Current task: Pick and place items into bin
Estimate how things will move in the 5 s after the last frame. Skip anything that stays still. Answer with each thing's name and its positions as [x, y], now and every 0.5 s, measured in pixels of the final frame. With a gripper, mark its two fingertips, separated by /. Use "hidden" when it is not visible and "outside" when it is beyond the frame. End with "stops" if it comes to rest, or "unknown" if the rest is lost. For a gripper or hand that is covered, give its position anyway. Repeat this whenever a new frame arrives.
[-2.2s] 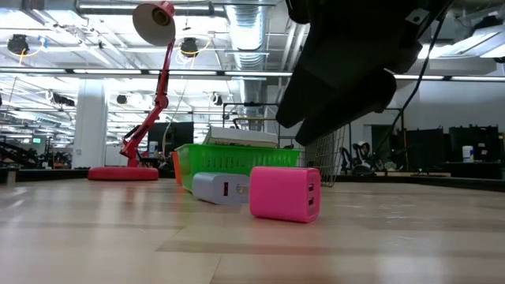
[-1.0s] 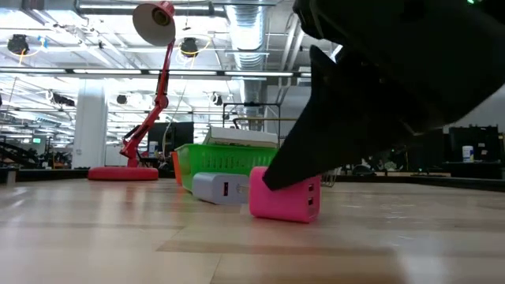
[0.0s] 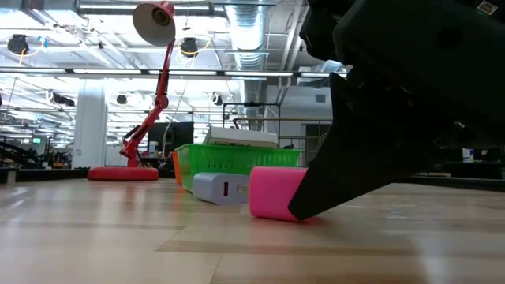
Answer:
pink USB charger: [285, 194] [282, 192] [282, 192] [234, 100] [227, 96] [220, 92] [212, 88] [211, 89] [210, 91] hidden hidden
robot's right gripper: [295, 212]/[311, 199] [298, 207]/[305, 201] [297, 205]/[304, 200] [251, 113]/[260, 115] [208, 34]/[215, 37] [207, 68]/[212, 69] [217, 87]/[222, 89] [212, 84]/[218, 87] [212, 84]/[218, 87] [214, 85]/[218, 87] [252, 58]/[255, 62]

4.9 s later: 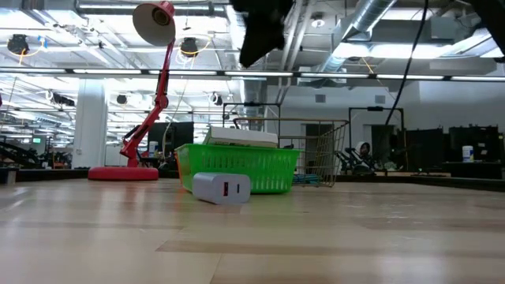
pale lavender USB charger: [221, 189] [221, 189] [221, 189] [221, 189] [221, 189] [221, 189] [222, 188] [223, 188] [225, 188] [235, 187] [245, 187]
robot's left gripper: outside outside outside [198, 56]/[172, 50] [234, 110]/[207, 111] [244, 135]/[203, 148] [247, 140]/[207, 155] [258, 134]/[218, 149] [247, 161]/[204, 179] [251, 174]/[209, 195] [264, 162]/[228, 186]
robot's right gripper: [240, 62]/[243, 65] [323, 46]/[320, 51] outside outside outside outside outside outside stops

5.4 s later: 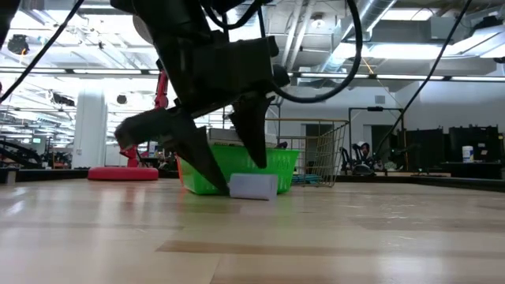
pale lavender USB charger: [253, 186] [238, 188] [223, 190] [217, 191] stops
robot's left gripper: [260, 169]/[225, 191] [235, 182]/[188, 201] [235, 152]/[181, 178] [247, 133]/[201, 142] [248, 140]/[206, 142] [247, 140]/[205, 141] [241, 157]/[199, 160] [234, 174]/[195, 179] stops

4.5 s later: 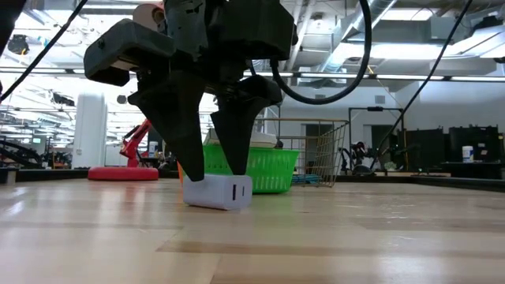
pale lavender USB charger: [217, 191] [217, 191] [215, 191] [211, 192] [212, 192] [161, 148] [190, 90] [207, 91] [221, 106] [209, 121] [208, 121]
robot's left gripper: [235, 175]/[196, 179] [234, 175]/[195, 179] [235, 175]/[195, 178] [214, 227]/[169, 235] [213, 224]/[171, 231] [173, 166]/[138, 159] [197, 85]/[183, 87] [214, 103]/[210, 105] [224, 111]/[221, 113] [212, 128]/[206, 130] [215, 128]/[210, 131]

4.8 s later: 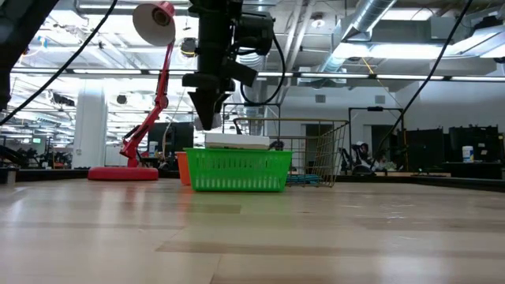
robot's left gripper: [211, 128]/[206, 130] [215, 128]/[210, 131] [216, 129]/[211, 131] [216, 130]/[211, 131] [215, 129]/[210, 131] [215, 74]/[212, 67] outside [180, 17]/outside [149, 44]/[137, 24] [133, 75]/[120, 57] [133, 76]/[120, 61]
robot's right gripper: outside outside outside outside outside outside outside outside outside outside [452, 17]/[432, 32]

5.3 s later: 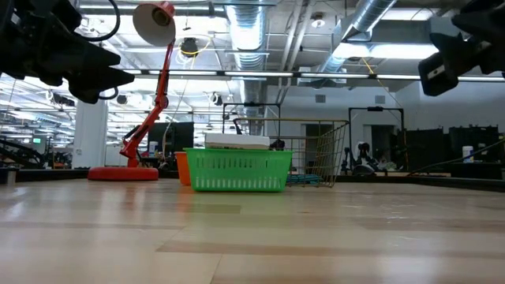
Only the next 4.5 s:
robot's left gripper: [133, 77]/[120, 61] [130, 88]/[117, 78] [112, 108]/[91, 104] [121, 61]/[106, 45] [125, 61]/[114, 45] stops
robot's right gripper: [453, 23]/[432, 37] [452, 37]/[433, 51] [452, 38]/[433, 52] [452, 39]/[433, 53] [452, 44]/[433, 58] stops

